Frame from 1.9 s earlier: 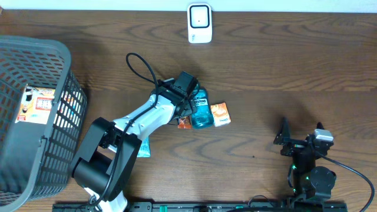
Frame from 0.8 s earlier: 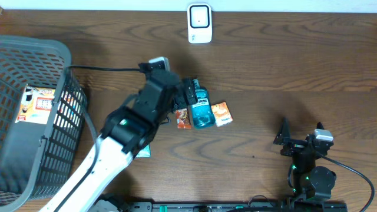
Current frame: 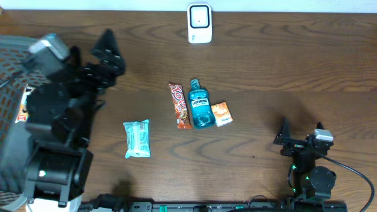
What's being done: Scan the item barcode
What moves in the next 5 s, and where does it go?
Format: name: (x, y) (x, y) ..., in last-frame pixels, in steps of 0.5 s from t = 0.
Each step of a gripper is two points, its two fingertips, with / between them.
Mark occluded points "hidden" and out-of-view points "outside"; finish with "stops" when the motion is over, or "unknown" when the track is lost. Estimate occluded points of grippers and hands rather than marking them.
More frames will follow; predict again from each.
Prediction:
yellow snack bag: (48, 107) (48, 107) (48, 107) (48, 107) (49, 107) (50, 109) (29, 98) (86, 66) (127, 92) (160, 104) (167, 106)
robot's left gripper: (73, 47)/(104, 31) (14, 96)/(34, 64) (24, 128)/(33, 97) (44, 124)/(51, 97) (50, 118)/(55, 94) (55, 106)/(56, 105) outside (112, 67)/(113, 67) (138, 99)/(140, 99) (159, 104)/(161, 104) (153, 103)/(177, 102)

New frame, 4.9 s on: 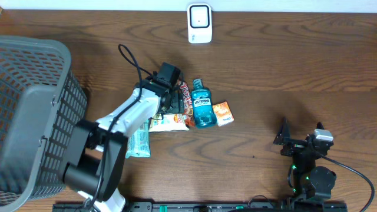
robot's left gripper: (155, 107)/(178, 106) (161, 87)/(162, 87) (164, 114)/(165, 114) (156, 107)/(178, 100) (143, 91)/(172, 84) (134, 71)/(165, 66) (126, 63)/(155, 53) (102, 63)/(133, 51) (30, 22)/(86, 16) outside/(64, 74) outside/(61, 147)
robot's right gripper: (285, 118)/(317, 122) (285, 118)/(317, 123) (285, 118)/(317, 123) (285, 118)/(317, 123) (285, 118)/(317, 123) (285, 118)/(317, 123) (285, 118)/(317, 123) (285, 118)/(317, 123) (285, 118)/(317, 122) (293, 117)/(326, 125) (280, 117)/(308, 121)

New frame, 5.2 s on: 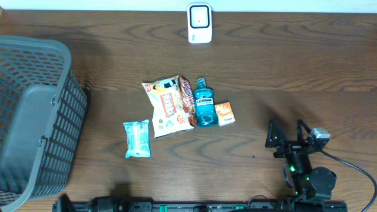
small orange packet: (224, 114) (224, 114) (224, 114) (224, 114) (224, 114) (224, 114) (224, 114) (224, 114) (224, 114) (226, 113) (239, 110)
robot's left gripper: outside/(60, 188) outside outside (2, 198)/(68, 201) (78, 126)/(120, 136) (109, 115)/(140, 127) (116, 115)/(146, 127) (114, 122)/(141, 125) (115, 125)/(142, 127) stops
robot's right gripper: (272, 119)/(298, 120) (255, 130)/(276, 121) (247, 137)/(267, 125) (247, 137)/(266, 125) (249, 132)/(268, 124) (234, 112)/(260, 108) (207, 118)/(233, 111) (220, 114)/(236, 114) (229, 115)/(240, 124) (224, 115)/(229, 120) (243, 114)/(243, 114)

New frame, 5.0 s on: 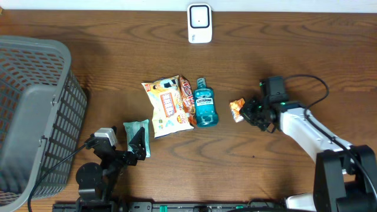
small orange packet: (239, 110) (222, 119) (222, 138) (219, 121) (214, 81) (207, 40) (196, 10) hidden hidden hidden hidden
robot's right gripper: (243, 114)/(243, 114) (226, 129)/(226, 129) (227, 151)/(227, 151) (224, 126)/(224, 126) (214, 83)/(214, 83) (216, 44)/(216, 44) (204, 14)/(204, 14) (226, 22)/(226, 22) outside outside outside

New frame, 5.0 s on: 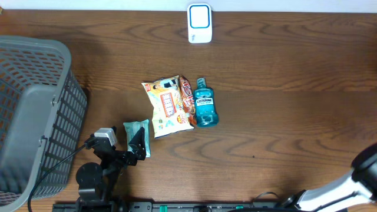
blue mouthwash bottle: (205, 104) (205, 104) (205, 104) (205, 104) (207, 104) (210, 105) (211, 107) (216, 107) (214, 105) (210, 102) (208, 101)
robot's right gripper: outside (286, 27)/(309, 42) (203, 87)/(224, 85) (198, 101)/(215, 97) (202, 111)/(219, 106) (207, 116)/(220, 110) (207, 120)/(219, 114) (214, 114)/(220, 111) (215, 111)/(219, 109) (213, 106)/(218, 103) (208, 107)/(216, 102)

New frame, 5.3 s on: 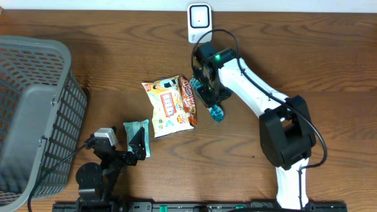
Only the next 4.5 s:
robot's right gripper: (207, 105)/(216, 99) (202, 85)/(220, 76) (218, 108)/(244, 98) (230, 93)/(264, 91) (213, 99)/(239, 96) (198, 115)/(219, 110) (208, 119)/(219, 115) (210, 117)/(219, 115) (208, 119)/(214, 118) (211, 114)/(217, 112)

